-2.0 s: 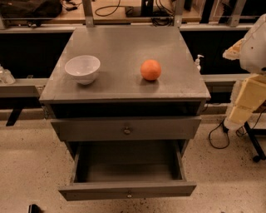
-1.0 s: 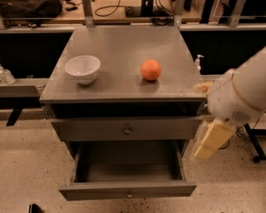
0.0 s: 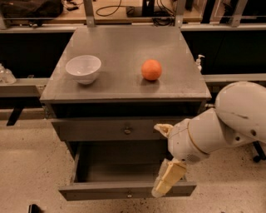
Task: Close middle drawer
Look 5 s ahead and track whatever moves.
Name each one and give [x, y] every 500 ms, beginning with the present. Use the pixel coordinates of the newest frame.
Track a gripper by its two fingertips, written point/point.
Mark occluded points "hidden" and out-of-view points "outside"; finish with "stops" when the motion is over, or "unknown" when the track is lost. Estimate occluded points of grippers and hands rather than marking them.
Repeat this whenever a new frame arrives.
robot gripper: [155, 127]/[155, 195] [162, 144]/[168, 206] [163, 152]/[173, 211] [158, 162]/[165, 211] [150, 188]/[152, 210] [146, 206]/[146, 209] [144, 210]/[144, 211] [146, 208]/[146, 211] [146, 205]/[146, 207] [145, 200]/[145, 203] [143, 194]/[143, 197]

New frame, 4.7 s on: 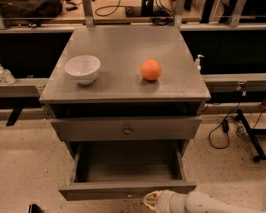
gray drawer with round knob: [128, 172] [128, 170] [127, 167] [127, 164] [127, 160] [127, 158] [127, 157] [127, 157] [127, 156] stops
robot gripper: [145, 198]/[145, 201] [142, 192]/[142, 194] [139, 186]/[139, 188] [140, 183]/[140, 185] [140, 174]/[140, 176] [140, 168]/[140, 171] [139, 169]/[139, 171] [138, 170]/[138, 172] [138, 169]/[138, 171] stops

